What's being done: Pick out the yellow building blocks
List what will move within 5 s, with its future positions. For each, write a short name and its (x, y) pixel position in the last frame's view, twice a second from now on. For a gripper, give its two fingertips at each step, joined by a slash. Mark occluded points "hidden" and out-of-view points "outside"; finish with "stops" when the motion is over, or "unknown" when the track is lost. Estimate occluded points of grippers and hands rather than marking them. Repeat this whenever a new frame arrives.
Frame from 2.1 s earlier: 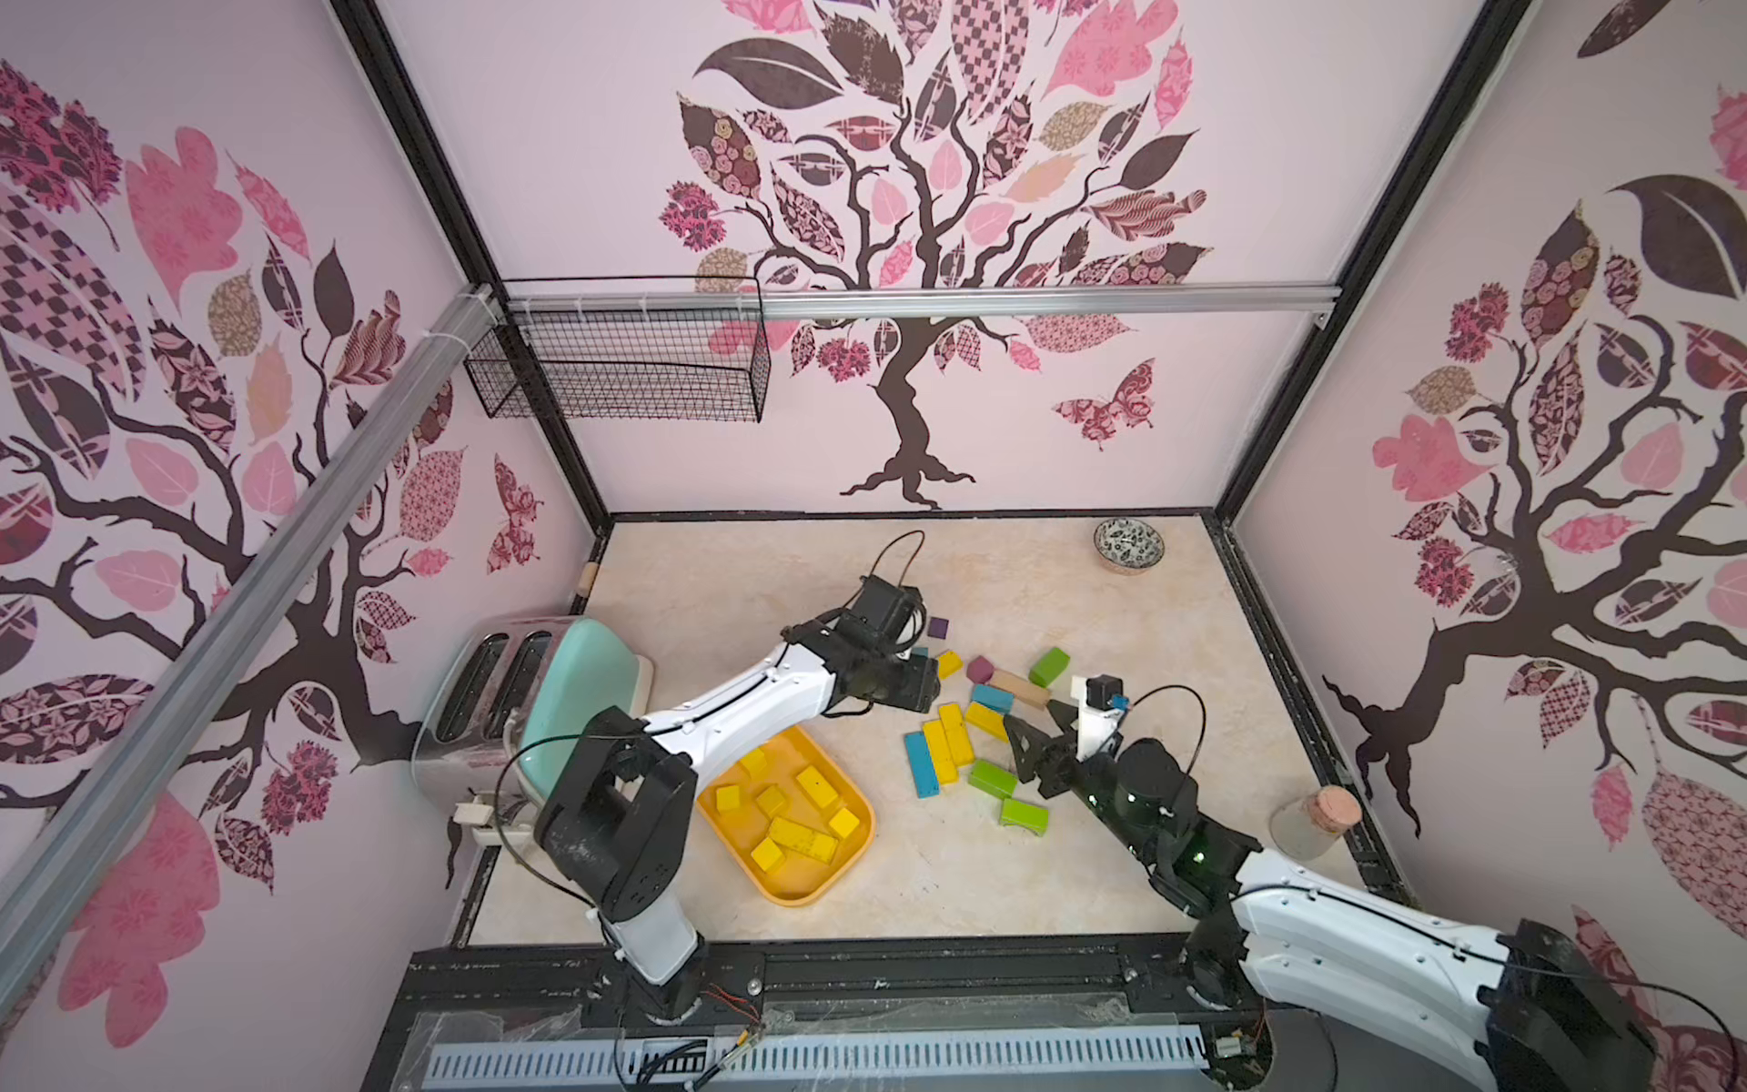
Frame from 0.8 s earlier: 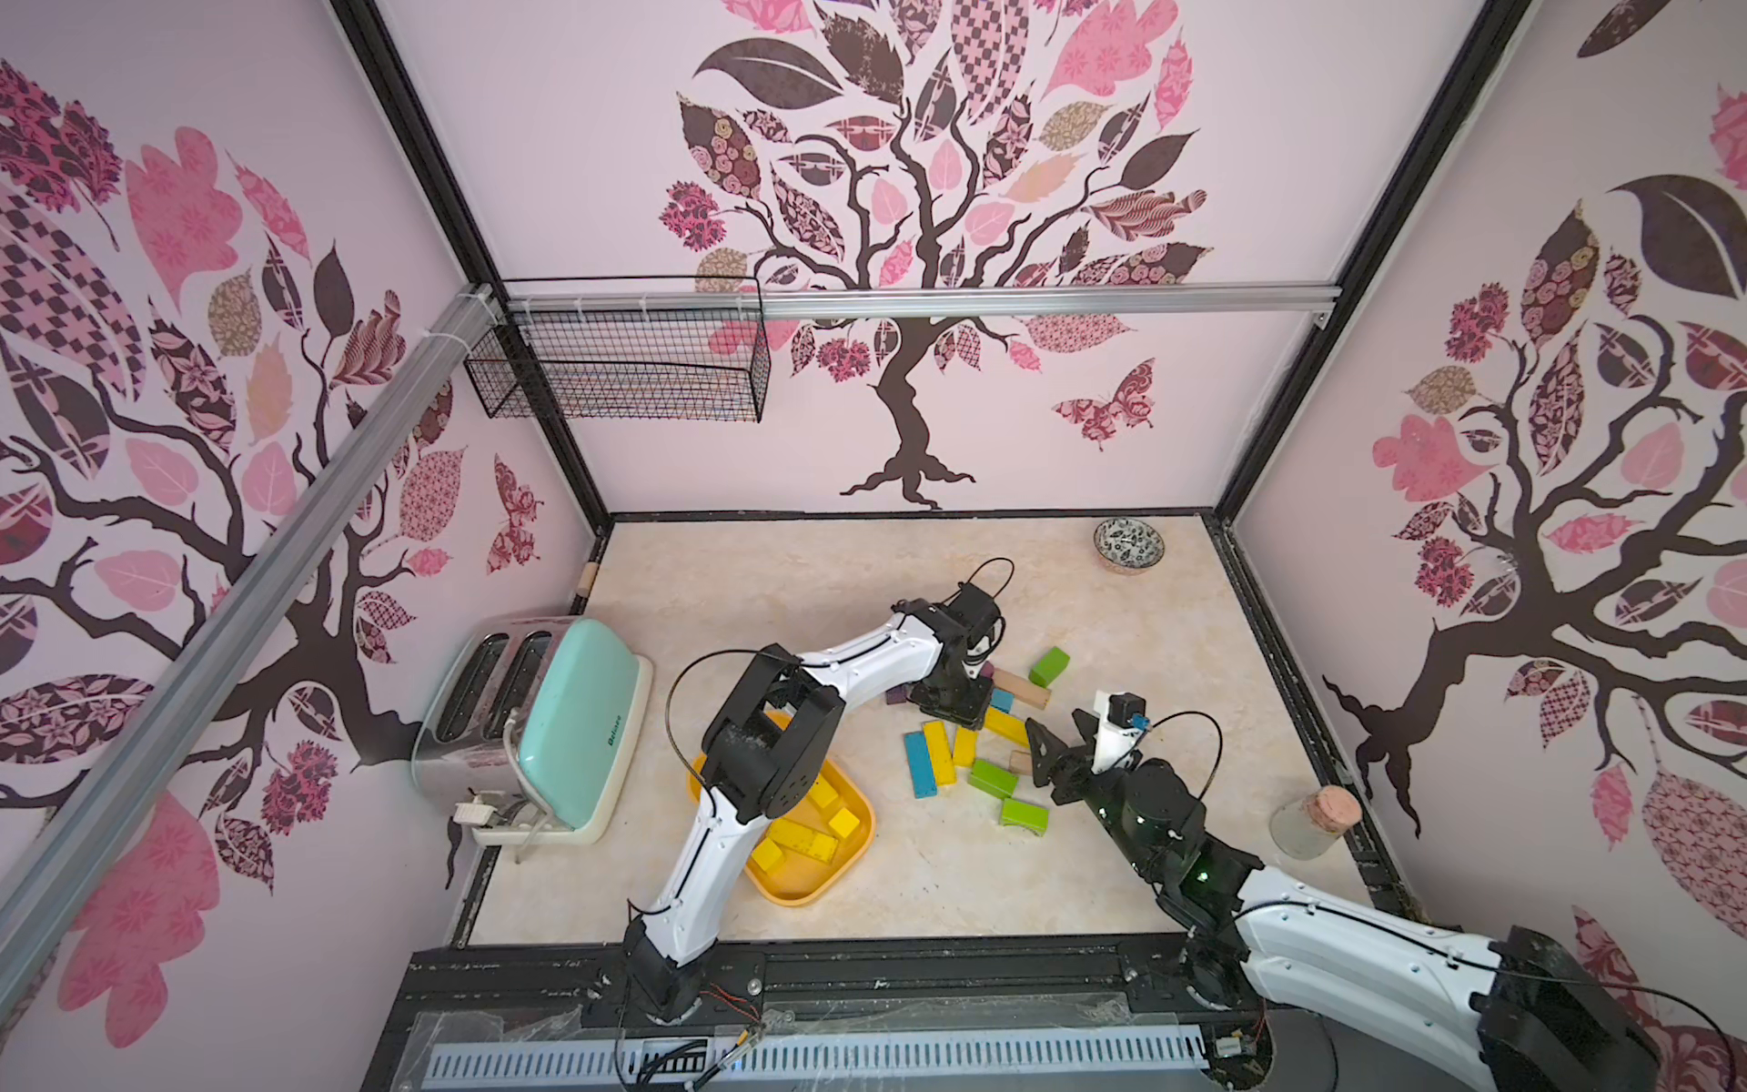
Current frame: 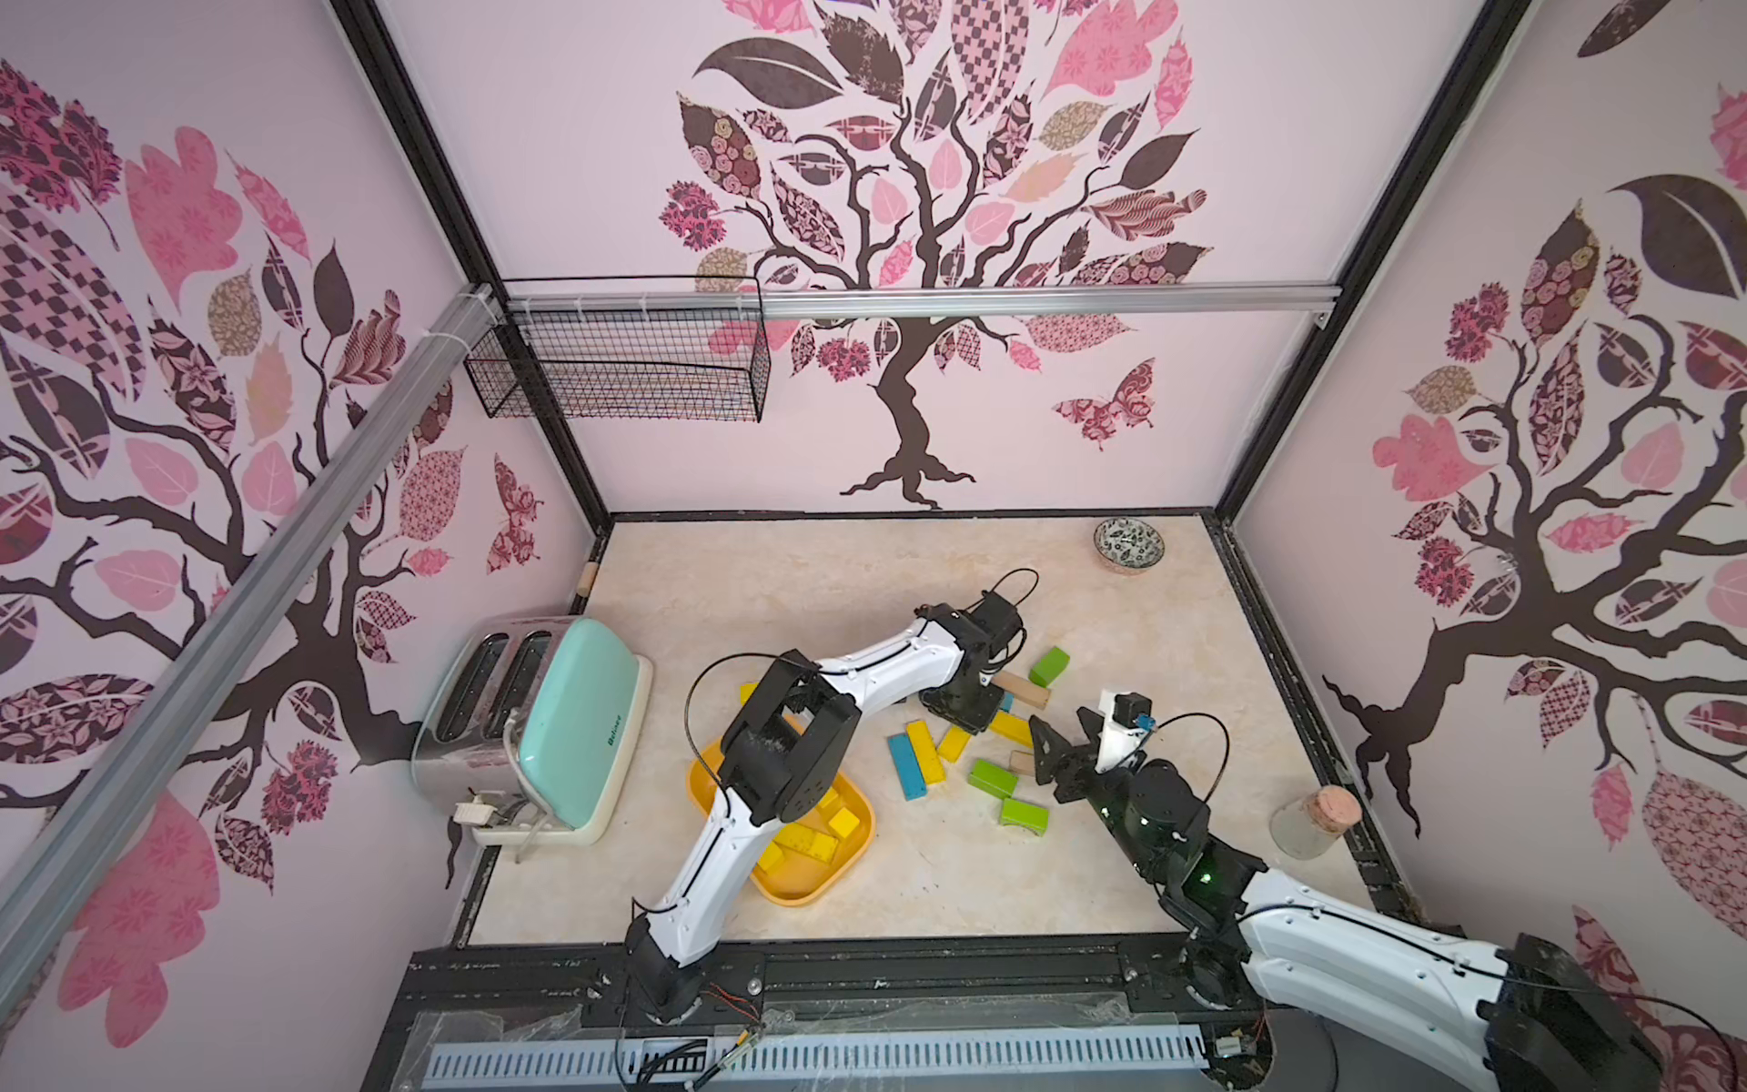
yellow rectangular block: (958, 737) (961, 718) (893, 732) (834, 753) (801, 782) (794, 800) stops
robot's left gripper: (954, 714)/(972, 723) (956, 694)/(974, 701) (907, 676)/(927, 680) (827, 716)/(849, 720) (797, 752)/(819, 756) (774, 755)/(800, 757) (767, 752)/(799, 755) (774, 749)/(806, 752) (815, 714)/(845, 719) (869, 689)/(897, 696) (902, 714)/(929, 717)
robot's right gripper: (1033, 719)/(1080, 712) (1034, 723)/(1079, 714) (983, 764)/(1009, 734) (944, 794)/(959, 752) (919, 793)/(935, 748) (917, 794)/(933, 750) (915, 789)/(933, 745) (921, 771)/(947, 730) (921, 741)/(961, 709) (990, 683)/(1037, 674) (989, 711)/(1033, 702)

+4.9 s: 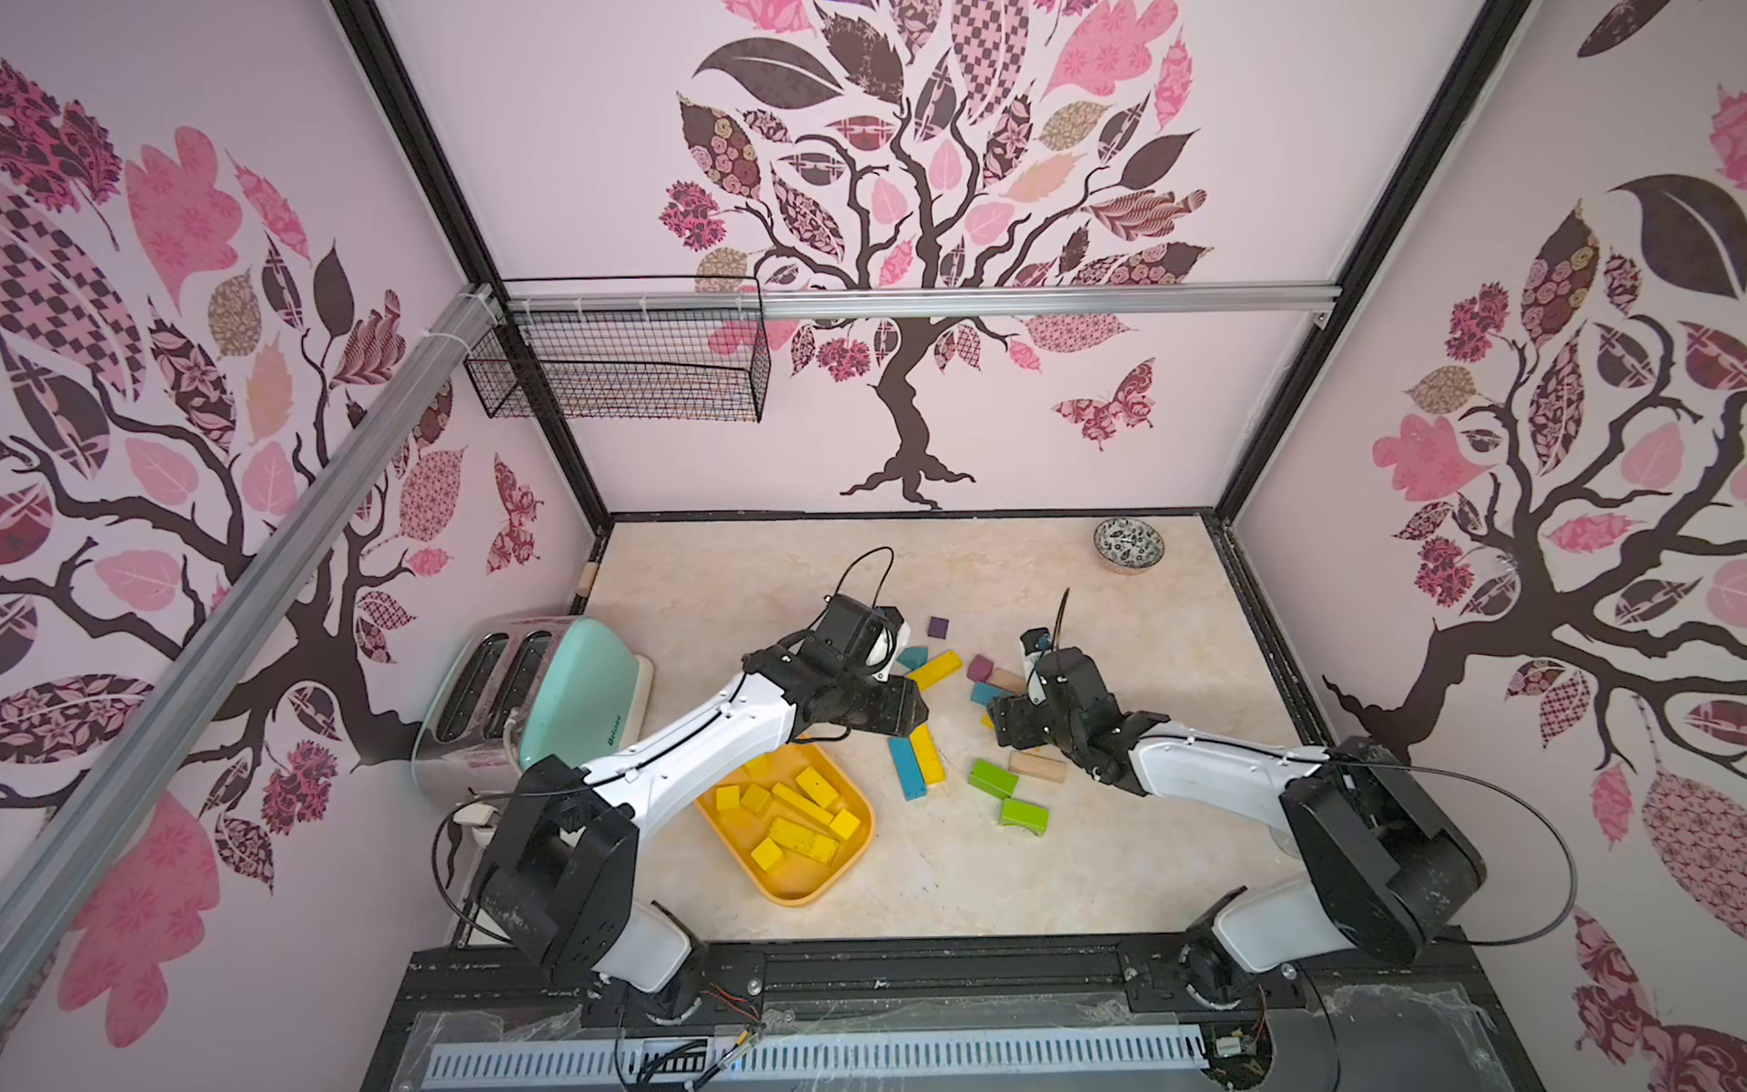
yellow rectangular block: (1010, 726) (1010, 726) hidden hidden (972, 715) (927, 754) (848, 798) (811, 797) (786, 781) (770, 774) (767, 773)
robot's left gripper: (899, 711)/(926, 714) (914, 724)/(941, 727) (915, 723)/(942, 727) (902, 720)/(930, 724) (887, 710)/(916, 715) (818, 692)/(851, 696) (737, 708)/(774, 708) (700, 730)/(740, 727) (702, 734)/(742, 730) (686, 734)/(728, 729) (683, 735)/(727, 729)
robot's right gripper: (990, 708)/(1035, 699) (984, 721)/(1019, 713) (989, 720)/(1015, 714) (997, 707)/(1016, 702) (979, 696)/(996, 689) (901, 749)/(908, 733) (830, 798)/(833, 778) (797, 796)/(802, 776) (779, 787)/(788, 765) (764, 754)/(780, 728) (803, 768)/(819, 742)

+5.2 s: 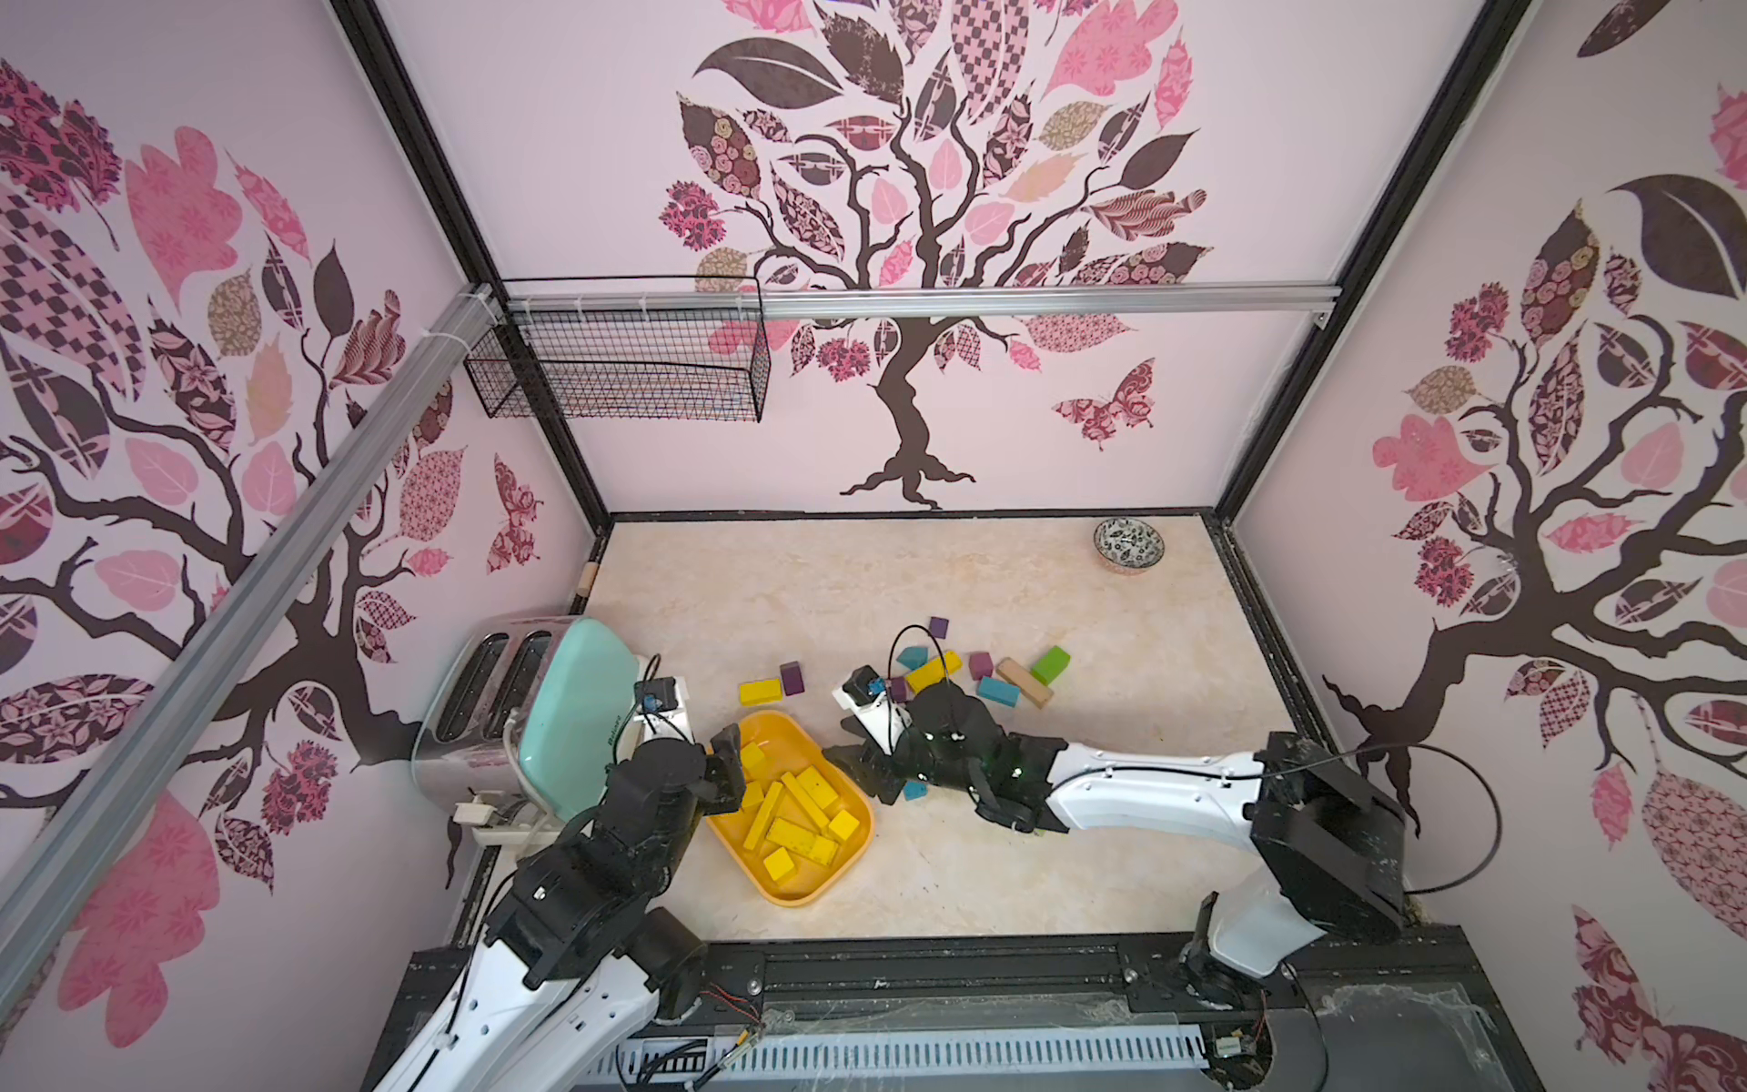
yellow rectangular block: hidden (925, 751) (925, 751) (925, 751) (925, 751) (927, 753) (933, 753) (919, 759) (914, 762) (912, 736) (886, 720)
robot's left gripper: (695, 735)/(739, 730) (782, 712)/(820, 712) (886, 723)/(916, 726) (913, 756)/(944, 757) (916, 758)/(949, 759) (918, 751)/(953, 751) (918, 753)/(952, 753) (916, 749)/(942, 757) (918, 749)/(937, 756) (930, 714)/(949, 718) (874, 722)/(894, 724)
robot's right gripper: (824, 753)/(843, 725) (922, 700)/(950, 679) (985, 733)/(1017, 716) (1015, 727)/(1050, 713) (1016, 728)/(1053, 713) (1016, 729)/(1053, 715) (1016, 731)/(1053, 717) (1016, 731)/(1053, 716) (1016, 731)/(1052, 716) (995, 746)/(1027, 725) (947, 757)/(968, 726)

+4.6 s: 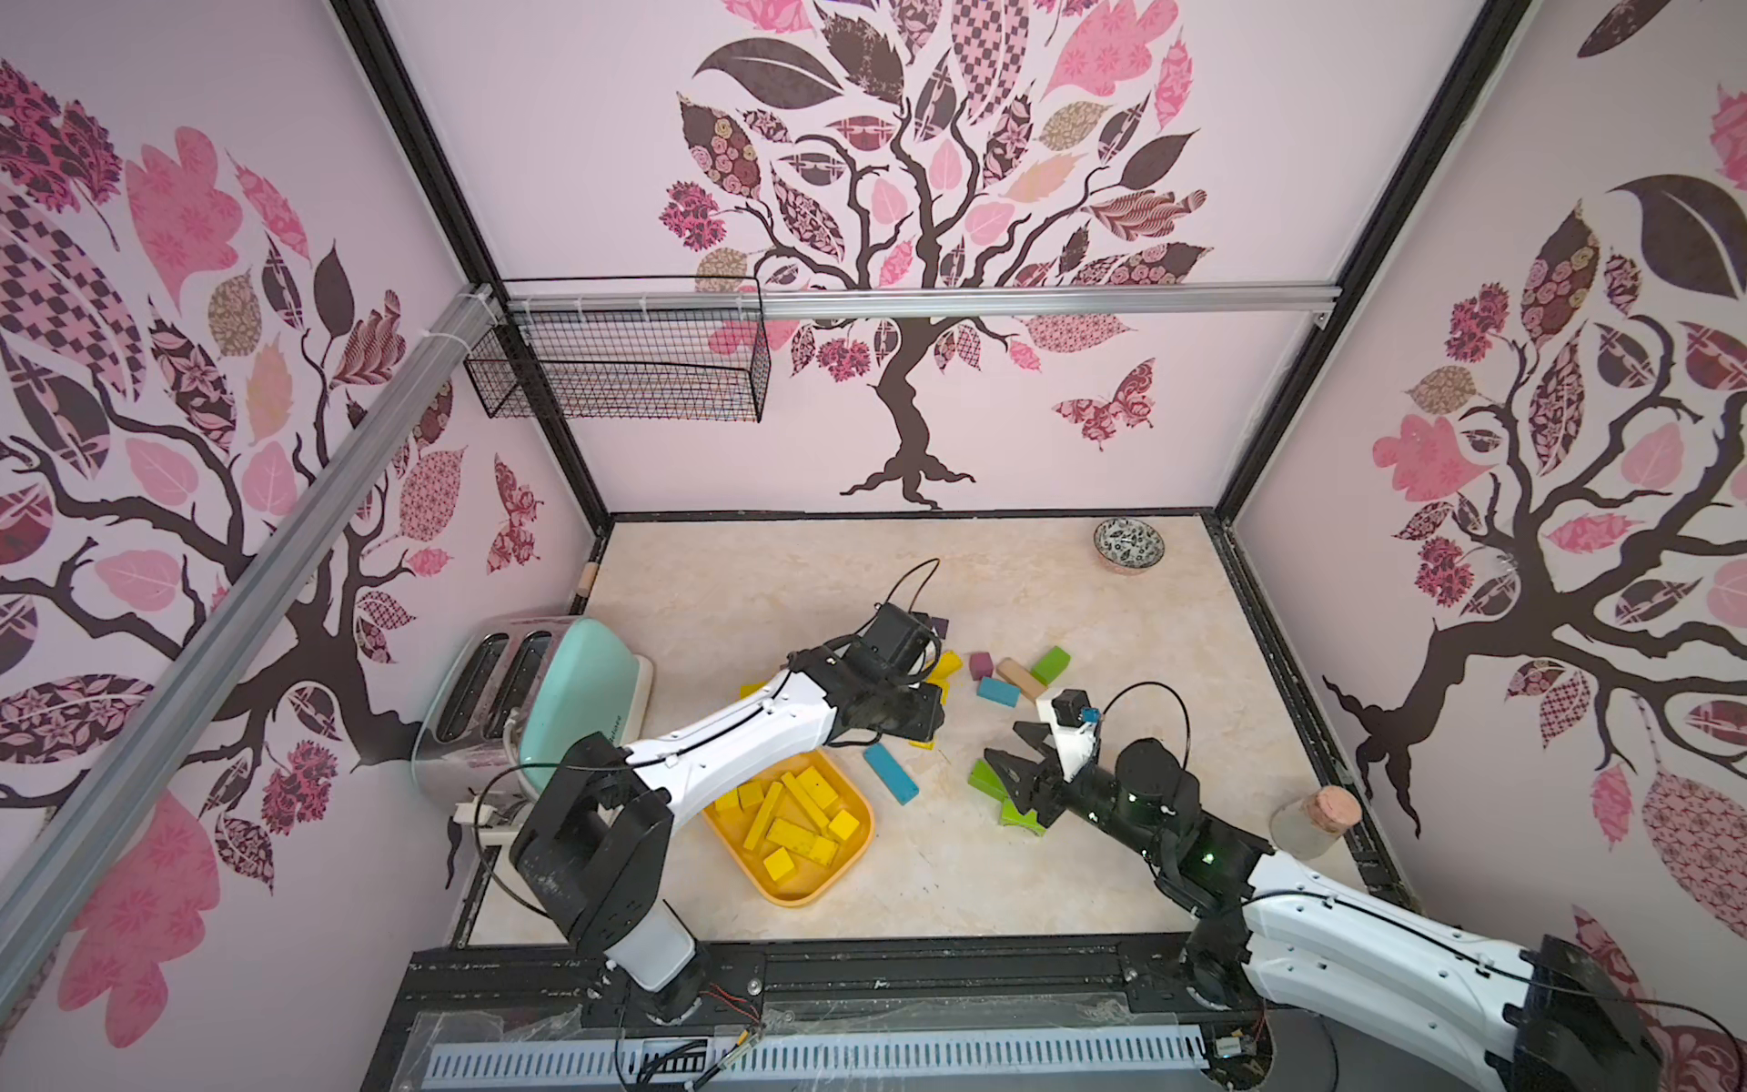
yellow rectangular block: (912, 729) (879, 718) (833, 729) (803, 740) hidden hidden hidden (781, 767) stops
robot's left gripper: (918, 713)/(937, 717) (867, 724)/(887, 726) (828, 740)/(849, 742) (791, 757)/(812, 757) (768, 748)/(795, 747) (764, 748)/(797, 747) (772, 747)/(806, 747) (821, 708)/(857, 716) (847, 717)/(880, 738) (841, 707)/(875, 734) (838, 701)/(873, 729)
robot's right gripper: (985, 752)/(1014, 728) (937, 760)/(955, 729) (868, 795)/(878, 756) (852, 790)/(862, 752) (853, 792)/(864, 755) (855, 791)/(867, 753) (860, 764)/(880, 726) (903, 662)/(941, 646) (916, 645)/(950, 645) (919, 656)/(945, 660) (913, 656)/(945, 660)

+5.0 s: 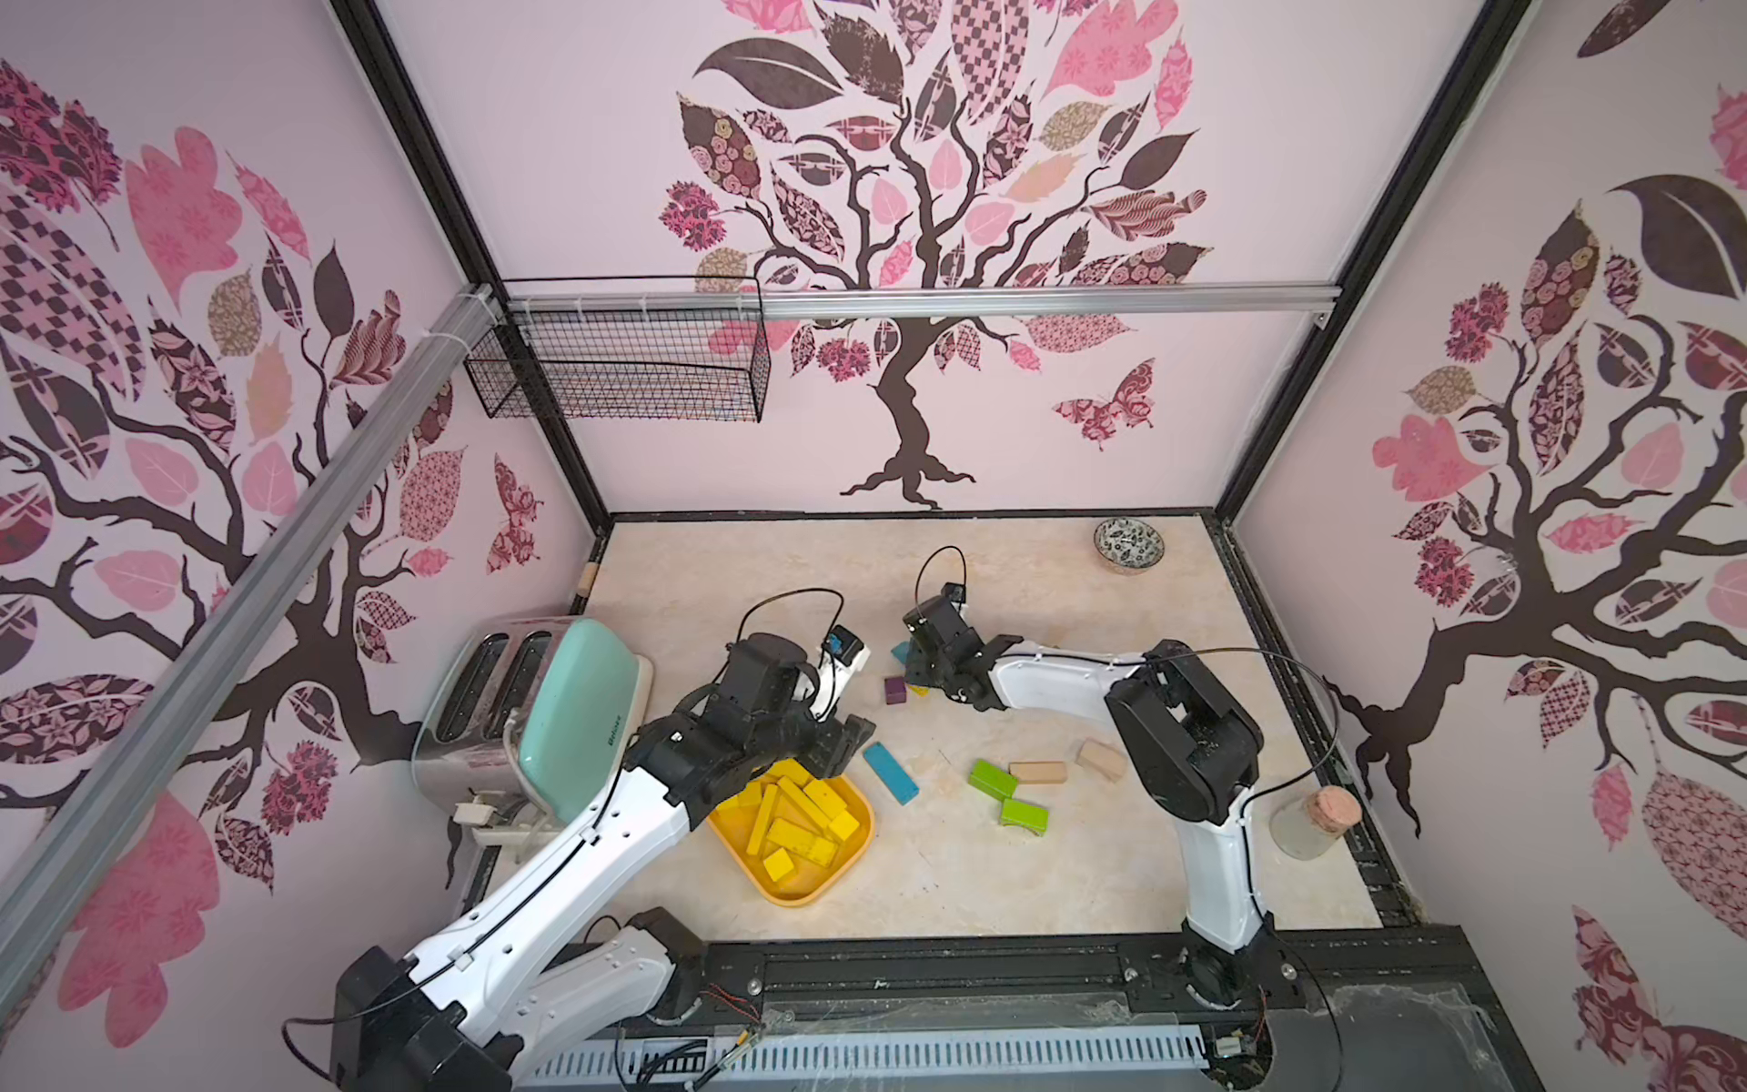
yellow rectangular block: (934, 674) (934, 674) hidden hidden hidden (919, 684) (838, 760) (797, 834) (802, 851) stops
robot's left gripper: (838, 701)/(873, 729) (835, 700)/(871, 727) (833, 698)/(869, 726) (831, 697)/(868, 725) (824, 692)/(862, 719) (801, 691)/(846, 710) (748, 710)/(804, 714) (725, 711)/(783, 712) (724, 710)/(782, 711) (727, 689)/(790, 689) (735, 628)/(795, 612)
robot's right gripper: (913, 656)/(945, 660) (912, 651)/(946, 655) (921, 662)/(952, 665) (937, 668)/(951, 669) (946, 662)/(957, 664) (920, 680)/(929, 679) (827, 775)/(832, 770) (807, 789)/(816, 778) (808, 791)/(818, 778) (818, 760)/(830, 745) (974, 626)/(989, 621)

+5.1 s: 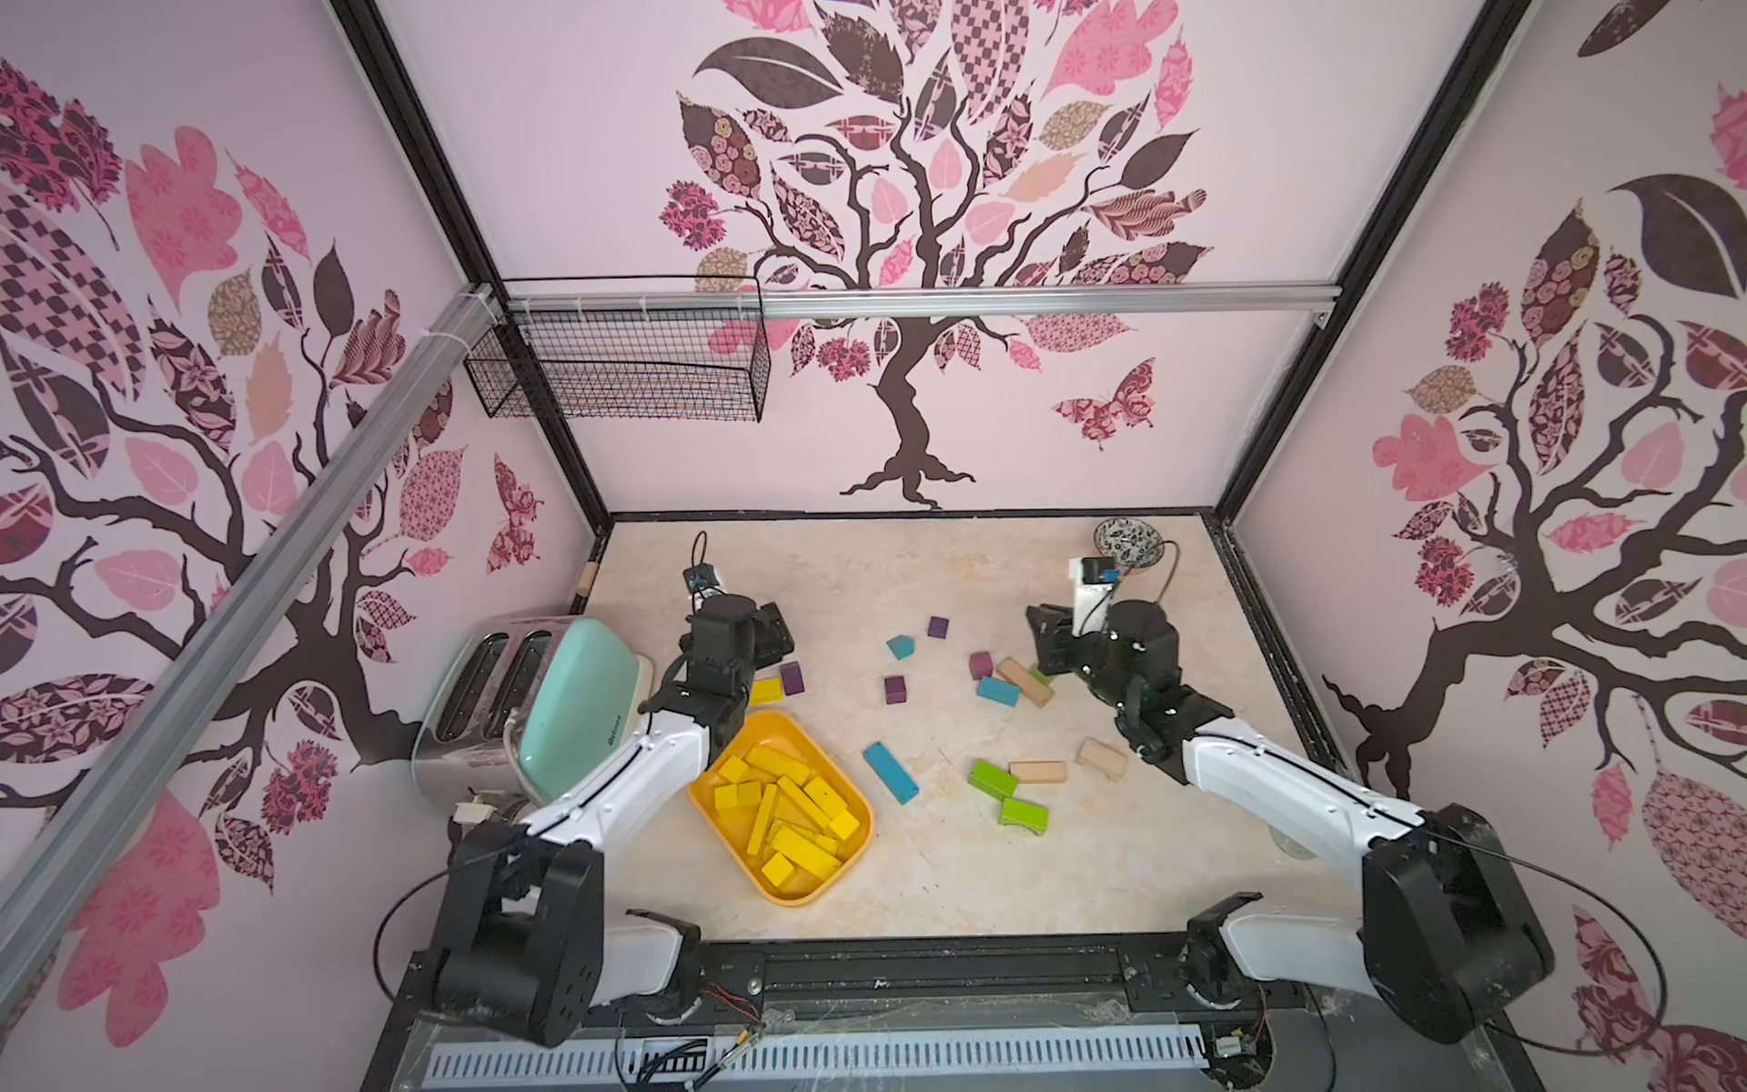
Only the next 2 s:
robot's left gripper: (717, 628)/(771, 607) (625, 639)/(684, 611) (659, 646)/(719, 635) (667, 649)/(726, 644) (677, 645)/(738, 642)
robot's right gripper: (1031, 610)/(1045, 609) (1139, 627)/(1180, 636) (1143, 658)/(1183, 666) (1124, 652)/(1183, 662) (1126, 644)/(1192, 658)

